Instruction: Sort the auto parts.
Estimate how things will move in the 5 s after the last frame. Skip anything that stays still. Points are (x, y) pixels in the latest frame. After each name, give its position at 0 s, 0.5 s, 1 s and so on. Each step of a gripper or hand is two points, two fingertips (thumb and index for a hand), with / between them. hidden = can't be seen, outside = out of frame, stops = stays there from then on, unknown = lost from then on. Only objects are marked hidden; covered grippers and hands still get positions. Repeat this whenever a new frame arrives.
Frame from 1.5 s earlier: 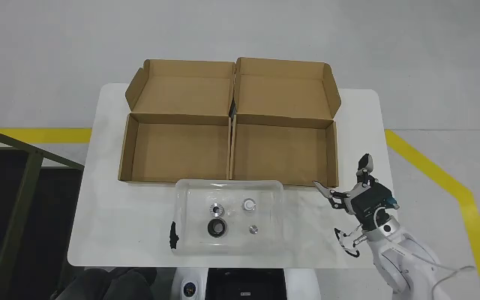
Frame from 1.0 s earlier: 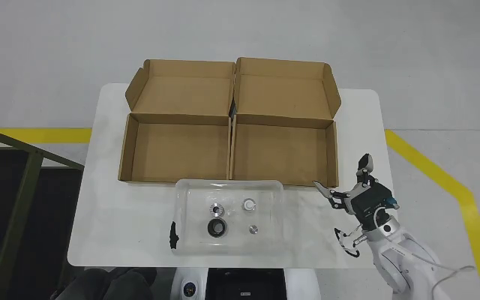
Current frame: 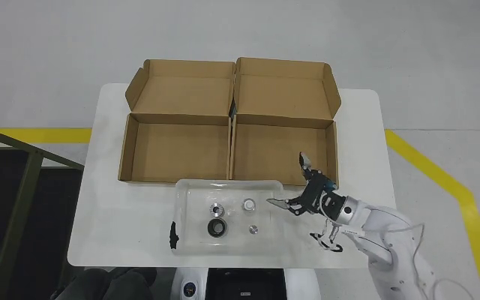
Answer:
small white plastic bottle: (249, 205) (249, 205) (249, 205) (249, 205) (247, 206) (240, 207) (230, 199) (236, 179) (244, 161) (252, 143) (254, 137)
robot's right gripper: (267, 203)/(295, 156) (245, 227)/(260, 172) (243, 240)/(250, 186) (243, 237)/(250, 188) (245, 214)/(247, 200) (234, 218)/(235, 202) (226, 211)/(227, 193) (234, 187)/(238, 169) (251, 157)/(256, 143) (250, 143)/(255, 132) (251, 139)/(256, 129)

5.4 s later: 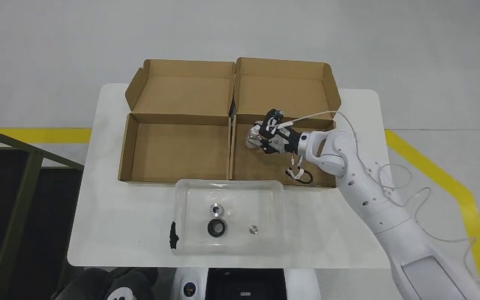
small silver metal nut: (253, 229) (253, 229) (253, 229) (253, 229) hidden hidden (253, 229) (253, 229) (253, 229) (249, 225) (235, 209)
robot's right gripper: (248, 140)/(254, 129) (244, 158)/(260, 114) (240, 189)/(253, 135) (241, 223)/(244, 166) (244, 247)/(240, 192) (251, 246)/(248, 194) (254, 249)/(248, 199) (254, 244)/(249, 209) (253, 237)/(251, 220) (249, 232)/(248, 224) (233, 221)/(231, 212)

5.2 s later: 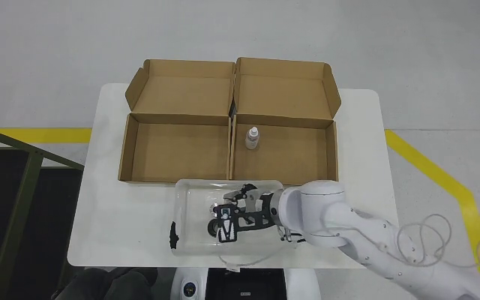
small silver metal nut: (229, 202) (233, 180) hidden hidden hidden hidden hidden (264, 149) stops
robot's right gripper: (230, 206)/(230, 198) (229, 184)/(230, 175) (243, 171)/(244, 162) (258, 163)/(259, 155) (263, 156)/(265, 149) (264, 153)/(266, 147) (258, 158)/(264, 140) (261, 159)/(268, 136) (250, 181)/(258, 152) (224, 210)/(226, 181) (219, 218)/(219, 192)

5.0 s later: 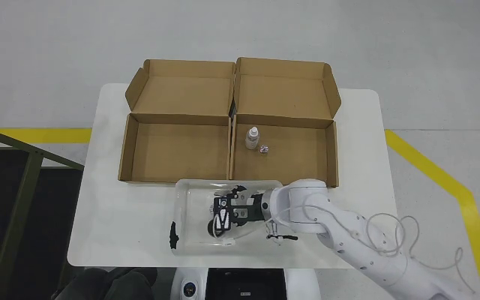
silver metal bushing: (217, 210) (217, 210) (217, 210) hidden hidden hidden (204, 200) (197, 190) (201, 175) (201, 164) (201, 157)
robot's right gripper: (219, 218)/(219, 192) (222, 216)/(223, 193) (222, 218)/(221, 195) (217, 219)/(216, 197) (213, 220)/(212, 199) (208, 214)/(208, 200) (201, 209)/(200, 194) (194, 199)/(194, 183) (195, 184)/(197, 167) (195, 172)/(199, 155) (196, 159)/(200, 145)

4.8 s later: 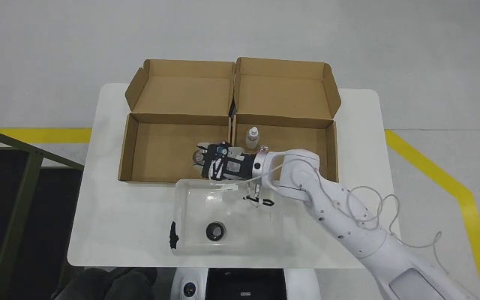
silver metal bushing: (201, 157) hidden hidden hidden hidden hidden hidden hidden (210, 142) stops
human hand: outside (49, 298)/(77, 293) (48, 298)/(79, 287) (51, 290)/(83, 279) (52, 286)/(83, 276) (50, 286)/(81, 275) (47, 289)/(78, 277) outside outside outside outside
robot's right gripper: (195, 164)/(199, 149) (199, 155)/(203, 142) (204, 147)/(207, 135) (206, 148)/(209, 137) (207, 148)/(210, 137) (207, 149)/(209, 135) (199, 149)/(202, 132) (188, 161)/(190, 139) (186, 187)/(188, 163) (198, 220)/(198, 195) (209, 243)/(208, 215)

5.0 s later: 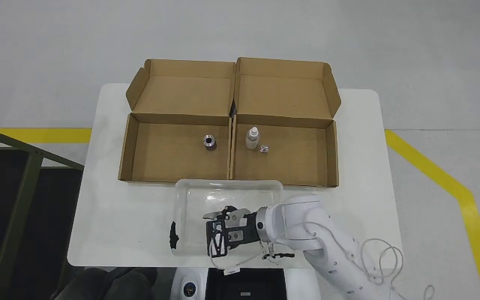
black ring bearing: (215, 231) (215, 231) (215, 231) (215, 231) (213, 226) (205, 212) (205, 192) (205, 172) (203, 161) (202, 156) (204, 157)
robot's right gripper: (209, 243)/(208, 215) (218, 248)/(215, 216) (218, 247)/(214, 212) (214, 243)/(209, 210) (207, 236)/(205, 215) (201, 227)/(199, 203) (196, 206)/(198, 182) (199, 185)/(203, 160) (195, 176)/(198, 152) (198, 166)/(201, 145) (201, 170)/(202, 151)

